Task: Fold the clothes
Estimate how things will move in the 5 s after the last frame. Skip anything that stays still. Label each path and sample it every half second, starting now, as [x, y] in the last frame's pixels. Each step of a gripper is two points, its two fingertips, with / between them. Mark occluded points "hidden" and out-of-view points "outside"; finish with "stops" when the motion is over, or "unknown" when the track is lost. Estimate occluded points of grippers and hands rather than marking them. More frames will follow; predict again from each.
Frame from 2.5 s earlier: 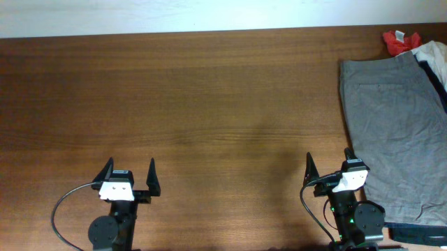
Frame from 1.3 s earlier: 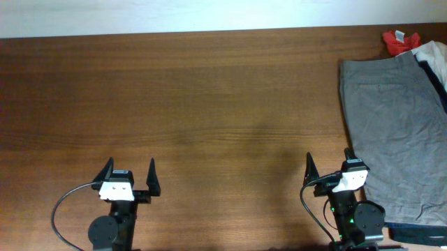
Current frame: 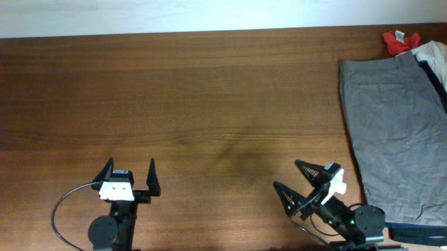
grey shorts: [400, 139] [400, 139] [400, 139] [400, 139] [400, 139] [401, 138] [396, 135] [382, 130] [312, 132] [219, 141] [182, 145]
right gripper: [274, 183]/[295, 160] [303, 150]/[331, 130] [334, 79]/[375, 77] [341, 60]/[374, 58] [337, 70]/[357, 66] [339, 72]/[349, 69] [338, 67]/[345, 66] [329, 62]/[335, 60] [251, 77]/[256, 72] [214, 104]/[219, 89] [230, 128]/[236, 115]

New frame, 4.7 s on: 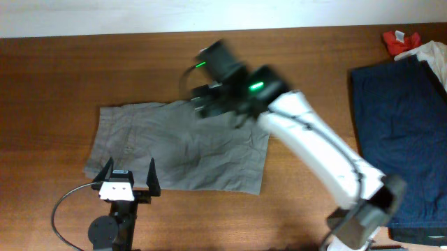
grey shorts: [182, 145] [182, 145] [182, 145] [182, 145] [198, 142] [218, 139] [230, 137] stops
left gripper: [112, 158]/[152, 158] [112, 158]/[152, 158] [112, 158]/[152, 158] [112, 158]/[152, 158] [112, 158]/[152, 158] [112, 158]/[152, 158] [120, 158]/[159, 164] [142, 158]/[178, 178] [157, 156]/[188, 186] [148, 142]/[168, 165] [138, 128]/[149, 144]
right gripper: [200, 114]/[204, 96] [250, 138]/[257, 127] [259, 148]/[265, 141] [257, 154]/[261, 151] [272, 145]/[277, 139] [291, 132]/[297, 122] [312, 121]/[320, 108] [339, 113]/[345, 98] [360, 107]/[366, 91] stops

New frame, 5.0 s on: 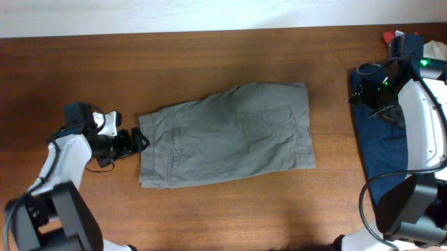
grey shorts: [230, 137] [230, 137] [219, 137] [204, 137] [200, 137] [210, 137] [220, 136] [226, 136] stops
left gripper: [138, 128]/[149, 144] [145, 126]/[161, 140] [148, 118]/[159, 130] [150, 108]/[154, 118] [166, 104]/[165, 113] [203, 108]/[202, 118] [240, 113]/[239, 123] [264, 116]/[261, 127] [266, 116]/[264, 129] [249, 113]/[249, 129] [179, 108]/[188, 126]

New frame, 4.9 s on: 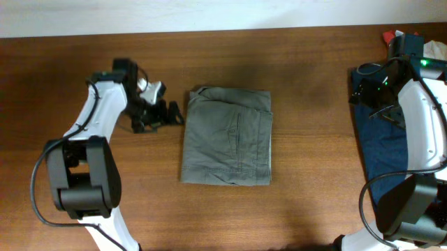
grey shorts: [226, 137] [226, 137] [188, 108] [82, 98] [61, 90] [68, 73] [72, 67] stops
left gripper: [175, 102]/[184, 123] [196, 130]/[203, 141] [152, 112]/[158, 118] [70, 120]/[76, 126] [62, 115]/[68, 120] [73, 98]/[79, 105] [78, 92]/[85, 101] [77, 92]/[91, 102] [75, 94]/[98, 104] [73, 95]/[104, 105] [96, 151]/[121, 168]

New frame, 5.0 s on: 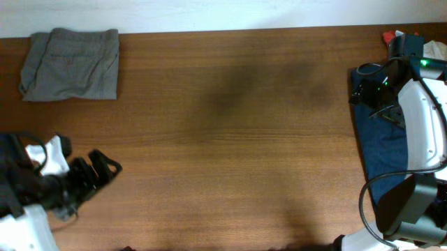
left gripper: [96, 151]/[121, 168] [114, 175]/[131, 180] [138, 144]/[179, 172] [126, 151]/[166, 158] [118, 156]/[159, 159] stops
right gripper: [360, 107]/[366, 91] [360, 107]/[366, 91] [360, 107]/[366, 91] [360, 107]/[366, 91] [360, 107]/[366, 91] [360, 107]/[366, 91] [369, 110]/[385, 103] [380, 115]/[408, 119] [381, 132]/[421, 143] [327, 149]/[367, 155] [314, 148]/[350, 148]

